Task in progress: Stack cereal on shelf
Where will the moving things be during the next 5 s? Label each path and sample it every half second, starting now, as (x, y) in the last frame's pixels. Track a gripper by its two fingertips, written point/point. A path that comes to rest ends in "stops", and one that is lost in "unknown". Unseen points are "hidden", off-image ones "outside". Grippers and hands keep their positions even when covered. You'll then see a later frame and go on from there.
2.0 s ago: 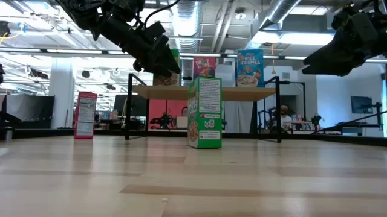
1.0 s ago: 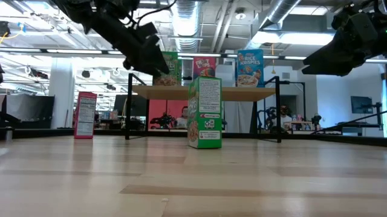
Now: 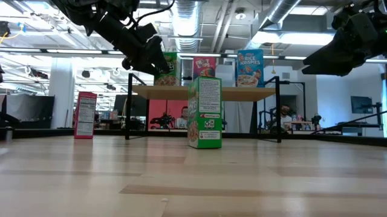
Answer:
robot's left gripper: (160, 74)/(169, 71) (169, 63)/(177, 60) (168, 64)/(176, 60) (174, 58)/(183, 52) (174, 66)/(184, 65) (174, 68)/(183, 66) (177, 73)/(187, 71) (169, 47)/(177, 42) (148, 29)/(152, 20) (123, 17)/(121, 1) (120, 11)/outside

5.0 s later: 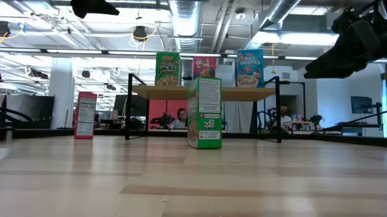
robot's left gripper: (120, 11)/outside outside stops
robot's right gripper: (304, 68)/(303, 76) (307, 71)/(305, 81) (307, 66)/(304, 80) (304, 52)/(305, 79) outside/(293, 30) outside outside outside outside outside outside

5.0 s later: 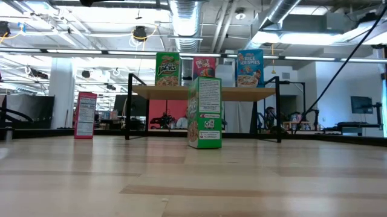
red Froot Loops cereal box: hidden hidden hidden hidden (352, 78) (187, 16) hidden hidden hidden (194, 8) (194, 12)
robot's right gripper: outside outside outside outside outside outside outside outside outside/(208, 4) (212, 5)/(212, 17) (213, 4)/(213, 17)

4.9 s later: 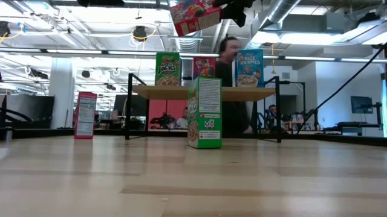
red Froot Loops cereal box: (193, 11) (198, 12) (198, 2) stops
robot's left gripper: outside (127, 5)/outside (146, 16)/outside (172, 7)/outside (182, 17)/outside (184, 11)/outside (184, 7)/outside (184, 1)/outside outside (197, 8)/outside outside
robot's right gripper: (212, 5)/(213, 17) (219, 1)/(218, 16) outside/(220, 5) outside outside outside outside outside outside outside outside

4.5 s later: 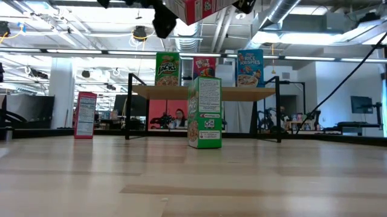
red Froot Loops cereal box: (199, 0) (200, 1) (201, 1) (202, 2) (202, 4) (199, 4) (197, 1) (197, 2) (197, 2) (197, 2) (192, 3)
robot's left gripper: (197, 8)/outside outside outside outside outside (205, 1)/outside (205, 1)/outside outside outside outside outside

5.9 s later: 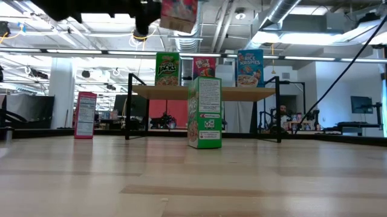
red Froot Loops cereal box: (180, 7) (195, 28) (200, 46) (201, 52) (201, 55) (201, 58) (201, 61) (201, 62) stops
robot's left gripper: (177, 4)/outside (192, 30)/(194, 21) (200, 49)/(204, 43) (197, 55)/(202, 51) (193, 62)/(199, 59) (198, 61)/(205, 57) (199, 64)/(205, 61) (198, 67)/(204, 63) (198, 69)/(206, 64) (194, 71)/(204, 66) (189, 65)/(198, 59)

